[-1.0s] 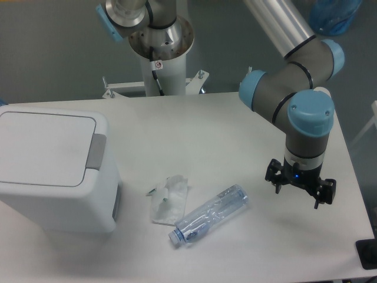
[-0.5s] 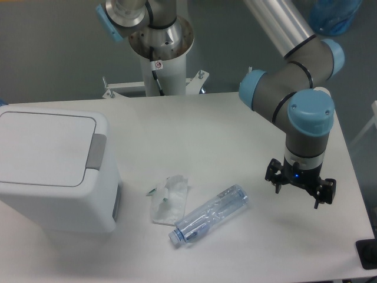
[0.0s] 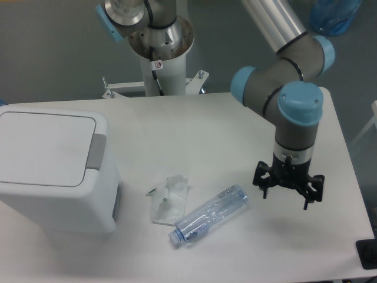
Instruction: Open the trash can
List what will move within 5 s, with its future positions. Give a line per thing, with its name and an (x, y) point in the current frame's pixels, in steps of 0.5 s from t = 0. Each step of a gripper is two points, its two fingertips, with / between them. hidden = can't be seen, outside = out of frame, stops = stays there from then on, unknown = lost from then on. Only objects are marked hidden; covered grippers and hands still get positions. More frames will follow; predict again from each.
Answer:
gripper: (305, 206)/(268, 196) (269, 205)/(226, 198) (213, 200)/(169, 186) (166, 169)/(121, 153) (135, 169)/(93, 151) (142, 169)/(100, 153) (148, 170)/(106, 156) (147, 169)/(105, 155) (158, 172)/(114, 158) (255, 210)/(214, 200) (322, 217)/(281, 209)

